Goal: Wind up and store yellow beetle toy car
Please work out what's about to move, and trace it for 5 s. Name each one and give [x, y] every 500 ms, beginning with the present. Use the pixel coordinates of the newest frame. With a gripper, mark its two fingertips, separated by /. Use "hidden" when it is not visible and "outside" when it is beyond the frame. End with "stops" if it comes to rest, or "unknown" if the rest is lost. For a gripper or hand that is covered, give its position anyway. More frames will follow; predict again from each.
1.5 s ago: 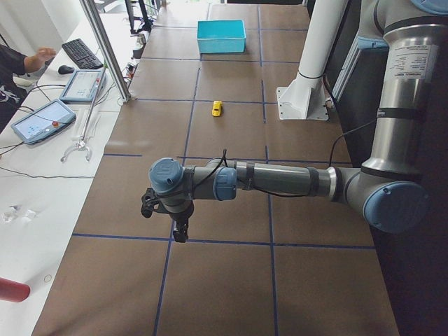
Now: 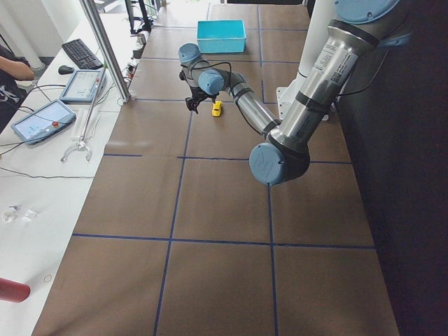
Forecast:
yellow beetle toy car: [217, 108] [217, 108] [217, 108] [217, 108] [217, 108] [217, 108] [217, 108] [217, 108] [213, 104] [212, 101] [212, 99]
robot's left gripper: [197, 114]/[213, 104] [208, 92]/[224, 87] [206, 84]/[221, 83] [206, 89]/[222, 91] [207, 98]/[223, 100] [208, 104]/[223, 105] [210, 104]/[225, 105] [214, 105]/[223, 106] [211, 102]/[219, 103] [209, 92]/[217, 93] [209, 90]/[217, 90]

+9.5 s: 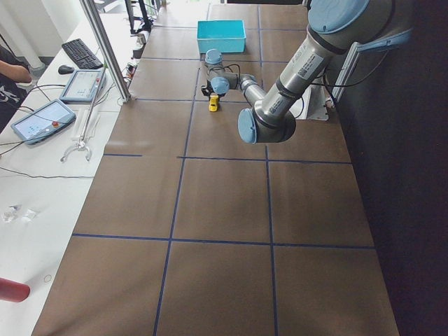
yellow beetle toy car: [214, 103] [214, 106] [215, 110] [215, 114] hidden hidden hidden hidden [225, 58] stops
robot's left gripper: [210, 99]/[218, 99] [210, 102]/[218, 102] [211, 106]/[220, 106] [212, 110]/[220, 110] [212, 113]/[221, 113] [212, 113]/[223, 114] [209, 112]/[225, 113] [209, 113]/[225, 113] [208, 113]/[224, 113] [192, 117]/[209, 116] [179, 130]/[197, 126]

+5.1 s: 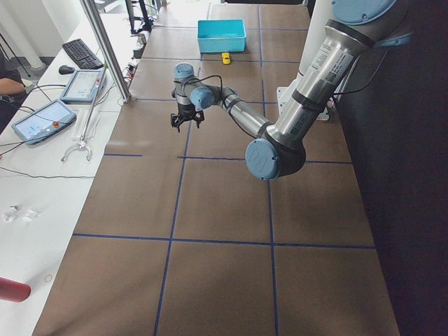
robot's left gripper: [179, 132]/[196, 128] [167, 151]/[185, 144] [162, 196]/[175, 179] [174, 248]/[179, 223] [177, 258]/[179, 231] [176, 258]/[178, 231] [173, 260]/[176, 233] stops
robot's right gripper: [225, 2]/outside [222, 3]/outside [221, 8]/[214, 4] [225, 14]/[215, 10] [228, 20]/[216, 18] [233, 31]/[219, 30] [230, 42]/[216, 41] [230, 49]/[217, 48] [233, 54]/[220, 54] [234, 57]/[221, 57] [234, 57]/[221, 58]

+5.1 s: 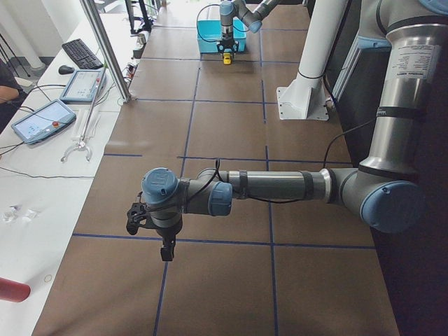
yellow beetle toy car: [227, 58] [227, 47] [227, 36] [228, 28] [230, 22] hidden hidden hidden hidden hidden hidden
robot's right gripper: [233, 58]/[222, 58] [230, 56]/[224, 56] [231, 39]/[224, 38] [231, 23]/[224, 23] [230, 26]/[224, 26] [227, 36]/[221, 36] [227, 40]/[221, 40] [231, 37]/[219, 37] [227, 16]/[215, 14] [230, 1]/outside outside

